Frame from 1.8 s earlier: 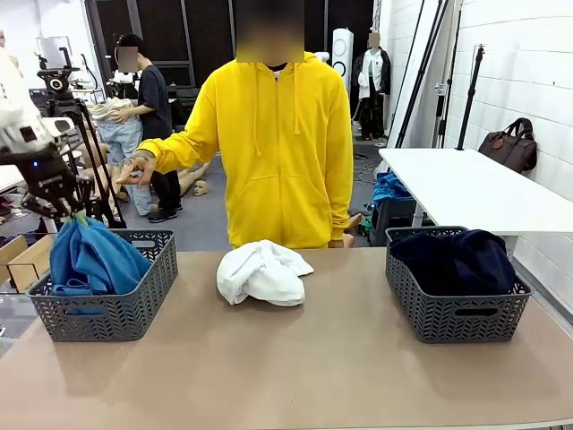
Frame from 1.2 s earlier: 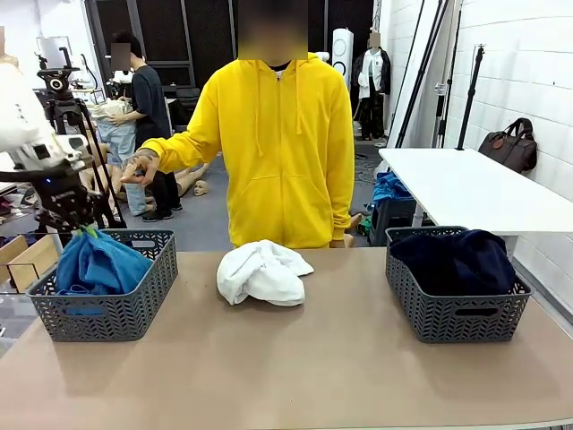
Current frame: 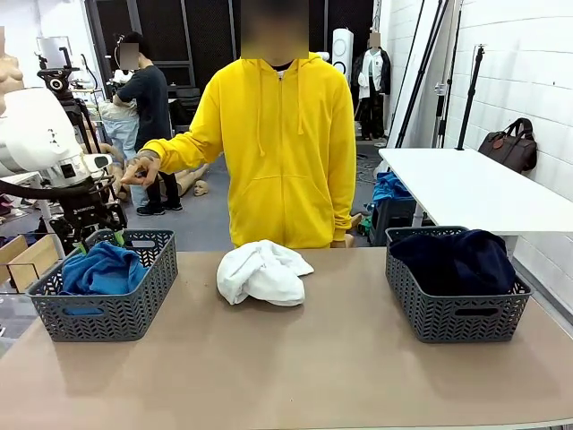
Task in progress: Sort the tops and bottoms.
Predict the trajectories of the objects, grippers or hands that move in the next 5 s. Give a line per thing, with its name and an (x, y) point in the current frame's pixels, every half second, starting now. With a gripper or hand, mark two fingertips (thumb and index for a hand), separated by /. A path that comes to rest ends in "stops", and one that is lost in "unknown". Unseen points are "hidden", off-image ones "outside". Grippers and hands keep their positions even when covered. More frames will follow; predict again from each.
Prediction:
hand on the left: (129, 182)/(120, 182) (130, 183)/(121, 183) (131, 183)/(122, 183) (141, 186)/(133, 186) (221, 254)/(213, 259) (228, 254)/(221, 259) (234, 254)/(227, 260) stops
robot's left gripper: (120, 246)/(91, 254) (117, 232)/(78, 242) (102, 217)/(62, 227) (103, 218)/(62, 227) (71, 203)/(31, 213) outside outside outside stops
robot's right gripper: outside outside outside outside outside (538, 73)/(491, 66) (377, 140)/(341, 134) (357, 215)/(323, 218) (353, 212)/(318, 215) (315, 227)/(284, 229) (284, 237)/(253, 237)

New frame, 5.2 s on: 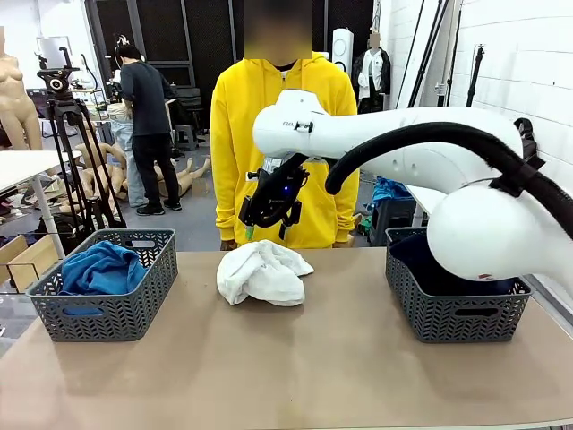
white garment: (262, 273) (262, 274) (262, 275) (262, 275) (266, 265) (279, 224) (293, 176) (287, 176) (282, 189) stops
hand on the left: (235, 254)/(228, 260) (235, 254)/(229, 260) (235, 254)/(229, 260) (235, 254)/(229, 260) (235, 254)/(229, 260) (235, 255)/(229, 260) (234, 255)/(228, 261) (231, 255)/(224, 260) (207, 245)/(198, 247) (156, 209)/(145, 207) (124, 183)/(112, 184)
robot's right gripper: (281, 240)/(250, 240) (269, 266)/(236, 268) (271, 264)/(244, 266) (263, 266)/(251, 267) (261, 254)/(256, 254) (282, 194)/(276, 196) (290, 143)/(283, 145) (286, 139)/(279, 141) stops

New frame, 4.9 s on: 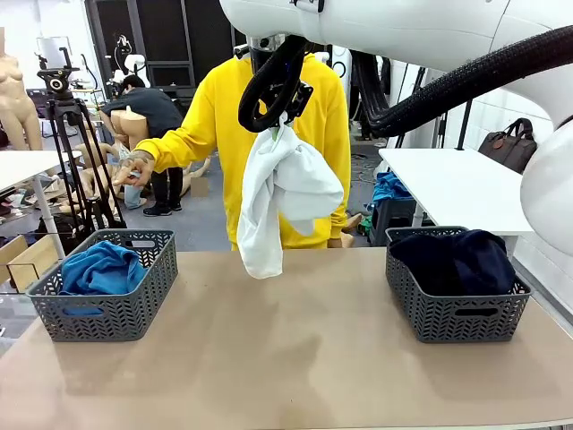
white garment: (284, 192) (284, 192) (284, 192) (260, 191) (204, 181) (155, 173) (133, 204) (137, 231) (141, 247) (141, 247) (136, 247)
robot's right gripper: (286, 139)/(279, 141) (286, 139)/(279, 141) (286, 139)/(279, 141) (269, 143)/(262, 145) (204, 135)/(197, 136) (153, 106)/(146, 107) (129, 146)/(121, 146) (145, 206)/(138, 207) (140, 208)/(133, 209) (143, 208)/(136, 209) (146, 206)/(139, 207)

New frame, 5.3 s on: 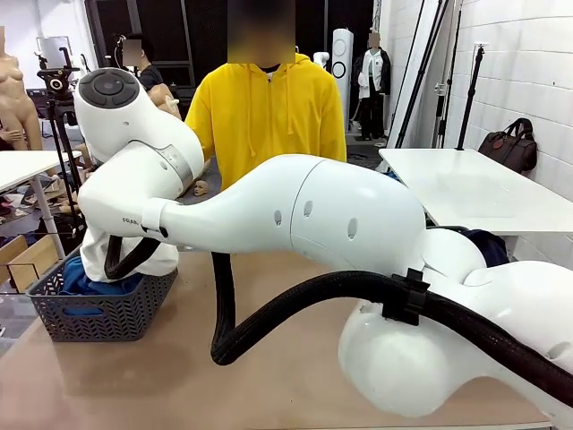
blue garment: (101, 281) (101, 281) (99, 289) (97, 296) stops
white garment: (128, 245) (94, 231) (93, 254) (100, 265) stops
robot's right gripper: (133, 199)/(126, 198) (94, 183)/(86, 181) (99, 229)/(92, 227) (132, 251)/(126, 249) (132, 272)/(125, 271) (129, 259)/(111, 255) (138, 243)/(99, 237) (160, 201)/(116, 195) (184, 166)/(139, 160) (193, 173)/(149, 168) (191, 172)/(147, 167)

